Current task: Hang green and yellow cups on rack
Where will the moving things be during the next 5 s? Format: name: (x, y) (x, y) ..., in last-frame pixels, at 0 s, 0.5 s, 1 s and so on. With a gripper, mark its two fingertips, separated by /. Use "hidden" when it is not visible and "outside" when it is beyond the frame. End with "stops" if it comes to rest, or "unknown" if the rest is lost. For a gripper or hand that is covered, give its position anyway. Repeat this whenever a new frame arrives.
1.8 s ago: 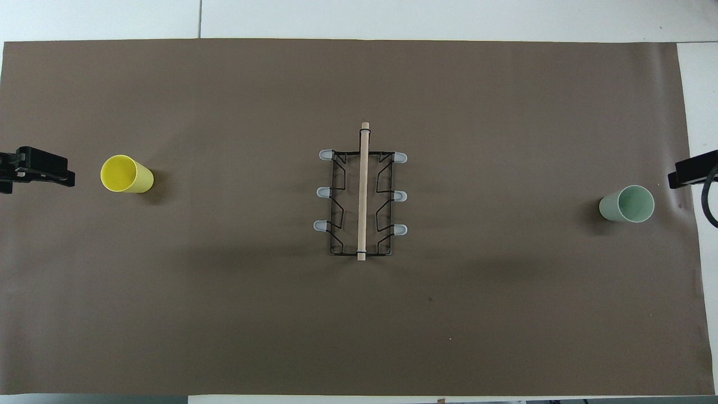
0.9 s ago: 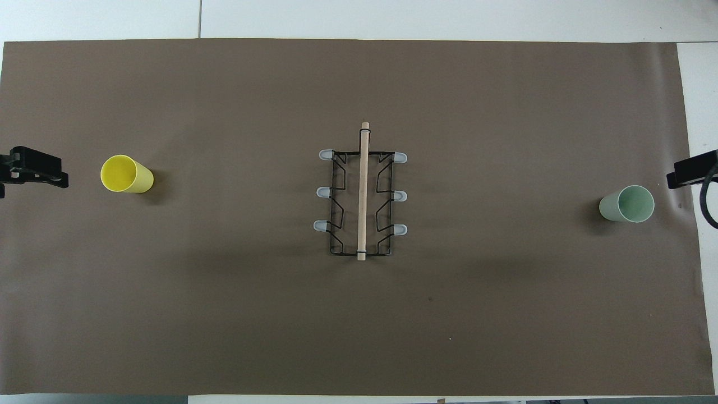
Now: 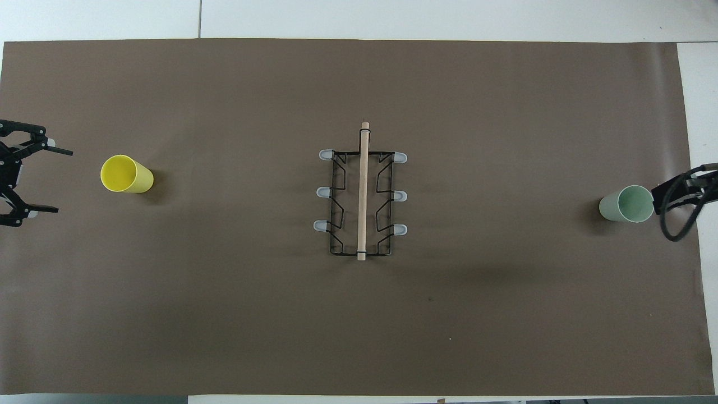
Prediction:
yellow cup: (127, 174) (127, 174) (127, 174) (127, 174) (129, 173) (134, 171) (142, 164) (147, 152) (209, 174) hidden (278, 213)
robot's left gripper: (65, 154)/(52, 206) (62, 147)/(66, 192) (71, 157)/(82, 192) (106, 160)/(119, 194) (124, 163)/(138, 197) (139, 160)/(152, 195) (147, 151)/(156, 177) (153, 132)/(154, 163) (211, 156)/(199, 186) (242, 171)/(233, 202) (270, 194)/(259, 223)
robot's right gripper: outside/(661, 207) (657, 169)/(604, 191) (610, 171)/(584, 212) (585, 174)/(582, 217) (581, 185)/(588, 224) (589, 185)/(600, 224) (601, 186)/(610, 225) (610, 179)/(620, 218) (616, 183)/(625, 221) (621, 187)/(630, 225) (626, 186)/(635, 225)

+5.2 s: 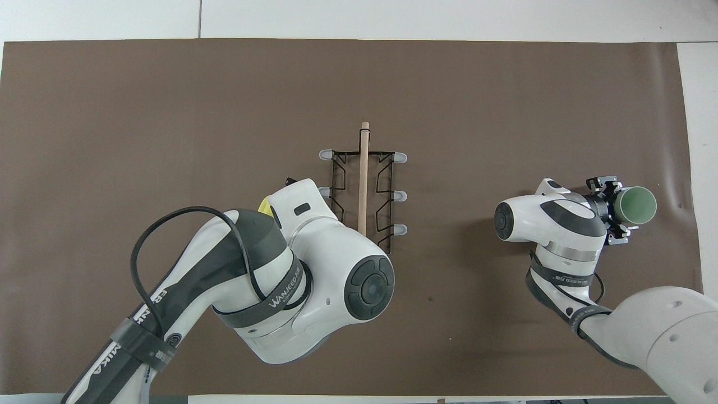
yellow cup: (278, 213) (294, 222) (309, 229) hidden (328, 229) stops
green cup: (634, 205) (637, 200) (639, 191) hidden hidden (553, 195) (476, 189) (423, 190) (409, 212) (404, 212) (391, 219)
robot's left gripper: (278, 195)/(266, 225) (297, 201)/(286, 231) (311, 205)/(298, 237) (307, 189)/(288, 233) (242, 166)/(208, 203) (168, 159)/(123, 184) (110, 159)/(59, 174) (54, 172)/outside (48, 186)/outside (53, 184)/outside (55, 184)/outside
robot's right gripper: (629, 188)/(636, 224) (637, 184)/(639, 213) (641, 172)/(629, 201) (637, 176)/(613, 200) (614, 182)/(589, 202) (559, 190)/(537, 211) (469, 166)/(452, 185) (401, 177)/(384, 202) (401, 195)/(387, 223) (394, 196)/(380, 222) (385, 203)/(371, 229)

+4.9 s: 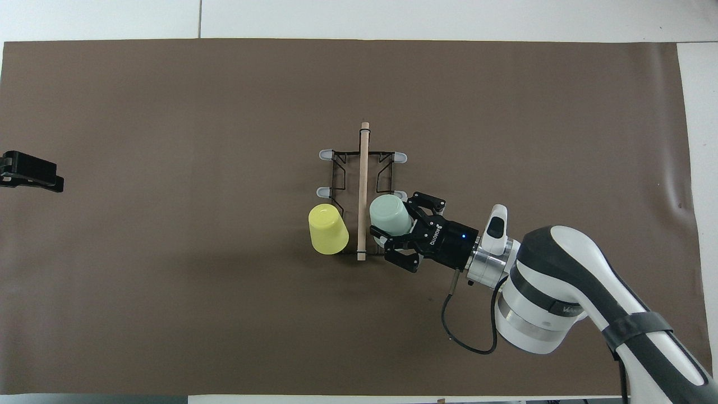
robot's right gripper: (384, 203)/(371, 228) (387, 215)/(374, 241) (391, 214)/(376, 245) (402, 208)/(385, 245) (438, 204)/(425, 243) (493, 197)/(487, 236) (533, 173)/(527, 211) (576, 165)/(556, 196) (636, 157)/(598, 184) (682, 186)/(626, 198) (706, 193)/(645, 201)

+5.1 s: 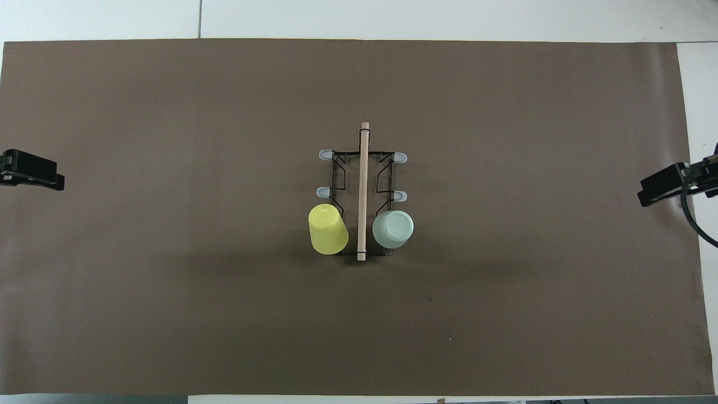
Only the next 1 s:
robot's right gripper: (708, 190)/(646, 198) (716, 178)/(652, 183) outside/(655, 182)

